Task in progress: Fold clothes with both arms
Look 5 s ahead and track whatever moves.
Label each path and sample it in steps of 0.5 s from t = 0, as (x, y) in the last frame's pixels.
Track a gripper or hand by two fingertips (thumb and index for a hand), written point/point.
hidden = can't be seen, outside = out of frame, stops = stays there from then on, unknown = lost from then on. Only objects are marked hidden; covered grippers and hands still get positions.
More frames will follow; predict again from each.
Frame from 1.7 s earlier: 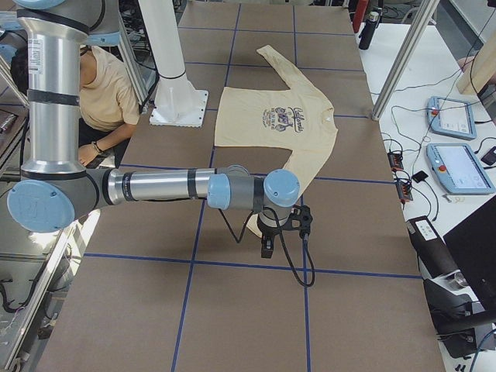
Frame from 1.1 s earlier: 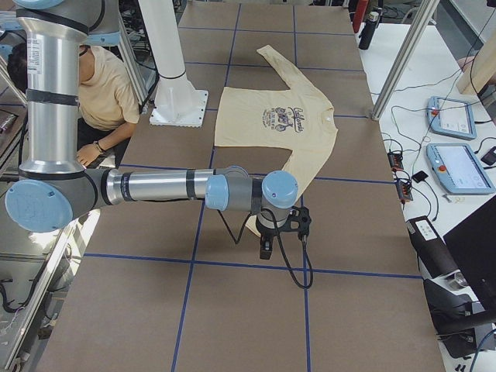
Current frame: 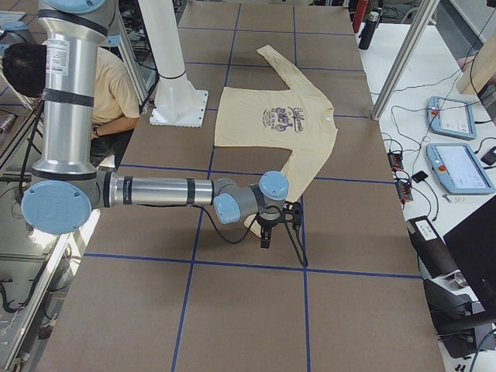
robot's right gripper: (265, 221)/(264, 244) (264, 227)/(262, 247) (263, 228)/(261, 246) (268, 222)/(264, 241) (266, 225)/(263, 242) (264, 230)/(261, 243) (262, 234)/(262, 234) (274, 208)/(274, 209) (296, 162)/(296, 162) (307, 116)/(307, 116) (311, 84)/(311, 84)

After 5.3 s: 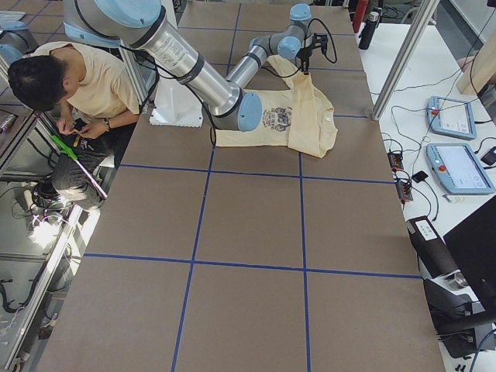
hand on the left: (71, 131)/(67, 135) (74, 133)/(70, 138) (77, 136)/(73, 140) stops
hand on the right: (77, 129)/(76, 135) (79, 117)/(75, 121) (81, 105)/(75, 108) (81, 97)/(73, 99) stops
robot's left gripper: outside outside outside outside outside outside outside (287, 4)/(282, 8) (279, 24)/(276, 29) (277, 33)/(274, 38) (274, 39)/(272, 43)
robot's right gripper: (306, 74)/(306, 75) (298, 73)/(298, 73) (296, 72)/(296, 72) (296, 71)/(296, 72) (295, 72)/(295, 72) (295, 72)/(295, 72) (295, 69)/(295, 73) (294, 63)/(295, 74) (299, 79)/(298, 92) (296, 102)/(295, 117) (297, 114)/(295, 130)

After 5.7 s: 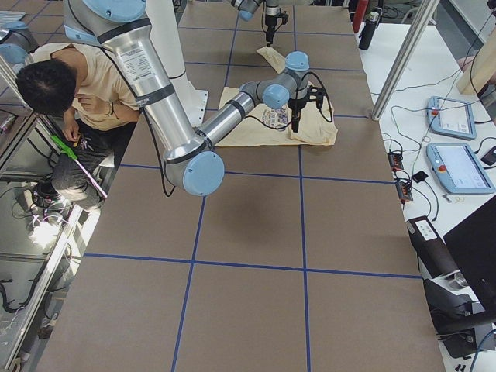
robot's left gripper: (271, 45)/(269, 48) (270, 46)/(268, 48) (269, 47)/(268, 48) (270, 45)/(270, 45) (287, 43)/(287, 43) (292, 56)/(292, 56) (289, 72)/(289, 72) (283, 88)/(283, 88) (286, 97)/(286, 97) (293, 106)/(293, 106) (296, 111)/(296, 111)
robot's right gripper: (297, 116)/(295, 132) (297, 115)/(296, 131) (297, 115)/(296, 131) (298, 113)/(296, 129) (299, 118)/(297, 135) (300, 123)/(297, 139) (300, 125)/(298, 142) (301, 125)/(298, 142) (301, 126)/(299, 142) (304, 135)/(303, 153) (305, 142)/(303, 159)

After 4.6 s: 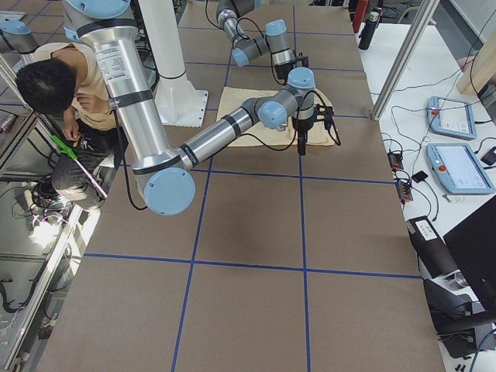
robot's left gripper: (294, 107)/(294, 107) (296, 112)/(296, 112) (298, 114)/(298, 114) (301, 108)/(302, 110) (298, 84)/(299, 86) (285, 54)/(282, 58) (279, 46)/(275, 51) stops
robot's right gripper: (304, 137)/(303, 154) (305, 142)/(303, 160) (305, 144)/(303, 162) (303, 146)/(301, 164) (293, 136)/(288, 153) (273, 122)/(261, 137) (250, 129)/(236, 140) (232, 132)/(218, 142) (224, 137)/(211, 146) (222, 138)/(209, 146) (221, 140)/(209, 148)

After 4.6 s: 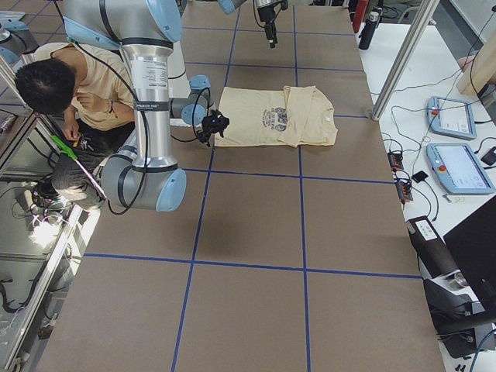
robot's left gripper: (276, 45)/(273, 49) (276, 45)/(273, 50) (275, 46)/(272, 51) (275, 46)/(273, 51) (276, 46)/(273, 51) (276, 46)/(273, 51) (275, 46)/(273, 51) (262, 52)/(262, 56) (241, 60)/(243, 64) (232, 67)/(235, 71) (225, 74)/(229, 78)
robot's right gripper: (222, 138)/(209, 146) (220, 140)/(209, 148) (217, 143)/(212, 146) (218, 142)/(213, 145) (217, 144)/(214, 146) (216, 144)/(215, 145) (216, 143)/(216, 143) (214, 140)/(214, 140) (211, 140)/(211, 140) (216, 141)/(216, 141) (218, 141)/(218, 141)

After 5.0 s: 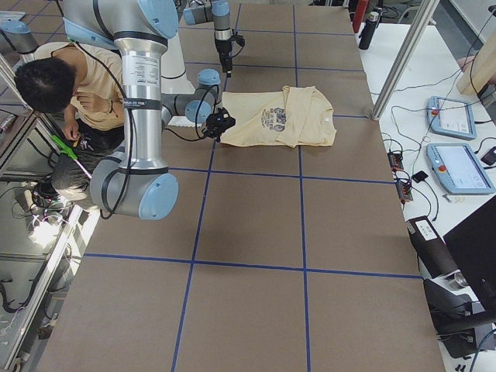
cream long-sleeve printed shirt: (277, 118) (277, 118) (277, 118) (277, 118) (277, 118) (277, 118) (277, 118) (273, 117) (267, 115) stops
hand on the left: (79, 137)/(75, 142) (79, 137)/(75, 142) (79, 137)/(75, 141) (77, 134)/(73, 139) (73, 130)/(69, 136) (71, 128)/(67, 134) stops
hand on the right: (82, 95)/(74, 97) (83, 95)/(75, 98) (83, 96)/(76, 99) (82, 104)/(75, 107) (77, 118)/(72, 122) (76, 124)/(71, 129) (78, 123)/(73, 131) (78, 113)/(71, 119) (78, 101)/(70, 106) (78, 96)/(71, 101) (80, 95)/(74, 100)
robot's left gripper: (226, 74)/(229, 78) (222, 86)/(226, 91) (223, 88)/(226, 93) (223, 90)/(227, 94) (223, 90)/(226, 94) (223, 91)/(227, 95) (224, 92)/(226, 95) (224, 92)/(224, 92) (219, 81)/(219, 81) (216, 69)/(216, 69) (240, 60)/(240, 61)
robot's right gripper: (218, 141)/(218, 141) (217, 140)/(217, 140) (217, 141)/(217, 141) (217, 141)/(217, 141) (216, 140)/(216, 140) (216, 140)/(216, 140) (216, 140)/(216, 140) (216, 140)/(216, 140) (208, 131)/(208, 131) (197, 121)/(197, 121) (219, 115)/(219, 115)

